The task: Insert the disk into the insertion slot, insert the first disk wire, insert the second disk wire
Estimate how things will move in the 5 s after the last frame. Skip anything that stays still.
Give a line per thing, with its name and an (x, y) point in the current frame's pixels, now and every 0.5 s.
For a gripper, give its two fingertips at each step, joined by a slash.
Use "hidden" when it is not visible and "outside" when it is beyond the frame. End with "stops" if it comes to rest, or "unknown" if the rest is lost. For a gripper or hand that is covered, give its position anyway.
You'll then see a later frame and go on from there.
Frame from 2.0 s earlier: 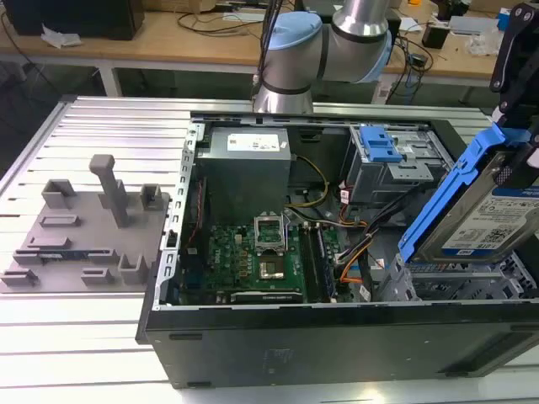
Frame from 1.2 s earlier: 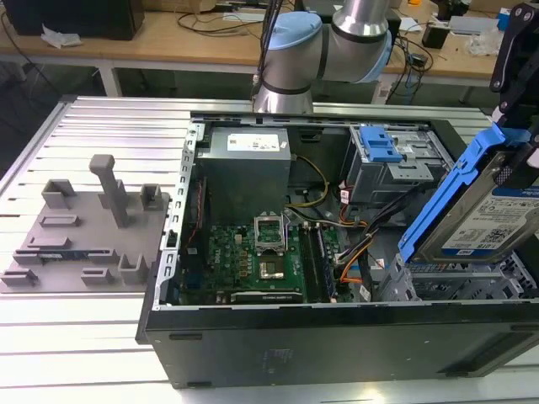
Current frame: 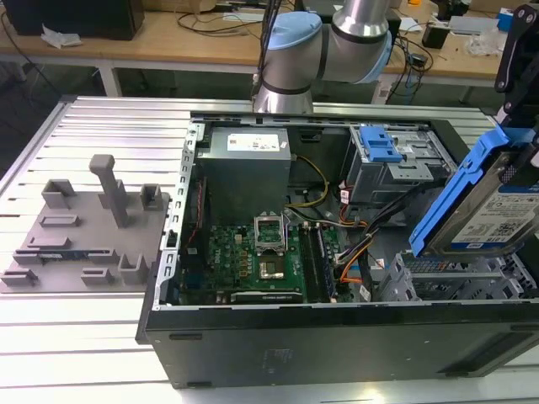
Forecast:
hard disk in blue caddy: (502, 197) (501, 198) (501, 198) (500, 198) (498, 197) (496, 196) (494, 195) (494, 197) stops
gripper: (496, 155)/(513, 178) (497, 158)/(512, 181) (497, 158)/(512, 181) (495, 158)/(511, 180) (494, 158)/(510, 180) (490, 155)/(506, 176) (489, 155)/(504, 176) (489, 157)/(506, 178) (489, 160)/(505, 181) (487, 159)/(502, 180) (485, 161)/(501, 182)

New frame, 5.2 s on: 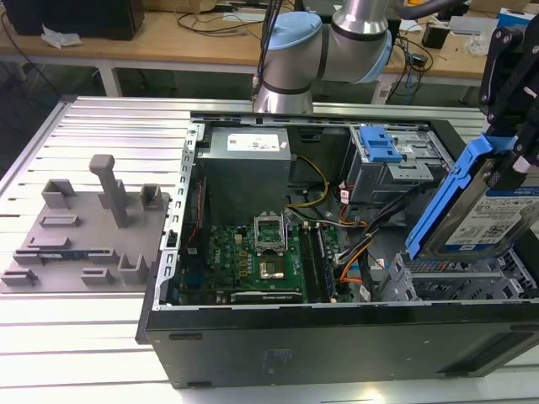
hard disk in blue caddy: (491, 200) (491, 201) (490, 202) (490, 202) (489, 203) (489, 204) (488, 205) (488, 206) (486, 208) (485, 211) (483, 214)
gripper: (485, 162)/(500, 183) (484, 164)/(499, 184) (483, 164)/(499, 185) (483, 165)/(498, 185) (483, 166)/(498, 186) (482, 167)/(497, 187) (482, 168)/(496, 188) (482, 169)/(497, 189) (481, 171)/(495, 192) (480, 173)/(494, 194) (478, 176)/(492, 197)

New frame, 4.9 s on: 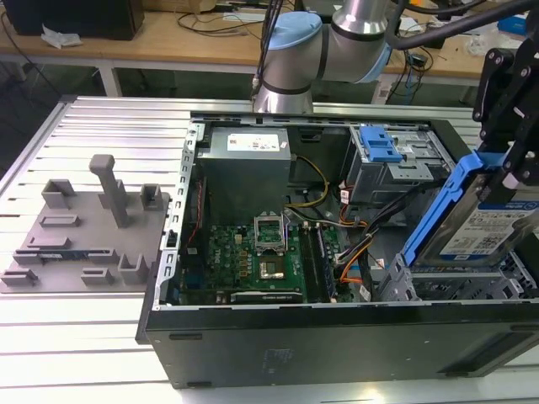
hard disk in blue caddy: (483, 213) (480, 218) (477, 223) (474, 229) (463, 243) (448, 263) (433, 283) (427, 291) stops
gripper: (479, 176)/(492, 196) (476, 179)/(489, 200) (472, 185)/(485, 206) (469, 192)/(481, 213) (464, 200)/(476, 221) (461, 207)/(472, 228) (458, 202)/(476, 233) stops

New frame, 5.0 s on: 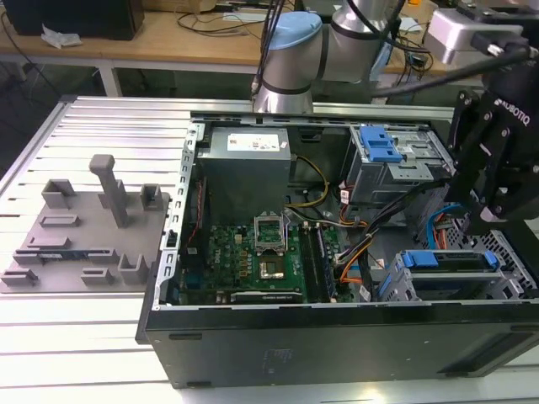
gripper: (458, 202)/(475, 232) (456, 200)/(477, 226) (461, 204)/(484, 227) (459, 198)/(483, 217) (450, 182)/(473, 198) (453, 177)/(475, 191) (475, 177)/(499, 190) (489, 180)/(513, 193) (484, 185)/(506, 199) (479, 182)/(499, 194) (472, 182)/(491, 193)

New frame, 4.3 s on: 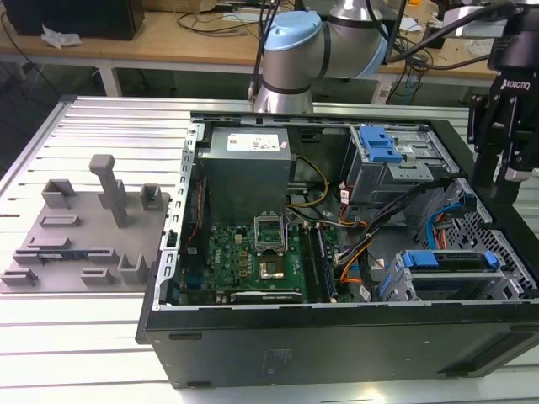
gripper: (482, 184)/(503, 197) (475, 181)/(494, 192) (471, 186)/(485, 195) (467, 192)/(480, 201) (462, 196)/(474, 205) (457, 199)/(469, 208) (455, 200)/(467, 210) (453, 201)/(465, 210) (454, 203)/(467, 212) stops

